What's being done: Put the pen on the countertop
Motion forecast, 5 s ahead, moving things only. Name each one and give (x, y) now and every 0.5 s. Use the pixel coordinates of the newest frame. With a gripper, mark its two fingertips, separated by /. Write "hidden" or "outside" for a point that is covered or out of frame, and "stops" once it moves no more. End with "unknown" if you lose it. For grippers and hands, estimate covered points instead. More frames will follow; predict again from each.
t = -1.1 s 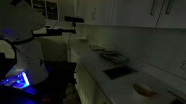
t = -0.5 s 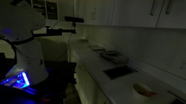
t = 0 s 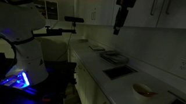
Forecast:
gripper: (116, 34)/(115, 29) (122, 49)/(123, 43) (123, 53)/(123, 47) (123, 53)/(123, 47) (122, 55)/(123, 49) (123, 63)/(123, 56) (124, 74)/(128, 67) (133, 82)/(135, 76) (140, 88)/(140, 80) (140, 89)/(140, 81) (141, 93)/(141, 87)

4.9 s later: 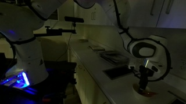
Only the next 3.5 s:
red pen: (148, 93) (148, 93) (148, 93) (149, 91) (146, 86) (129, 81) (117, 79) (116, 84)
gripper: (140, 92)/(140, 85) (143, 94)/(143, 88) (144, 96)/(143, 92) (149, 93)/(148, 92) (145, 88)/(145, 86) (125, 81)/(126, 80) (115, 79)/(117, 79) (114, 83)/(115, 83)

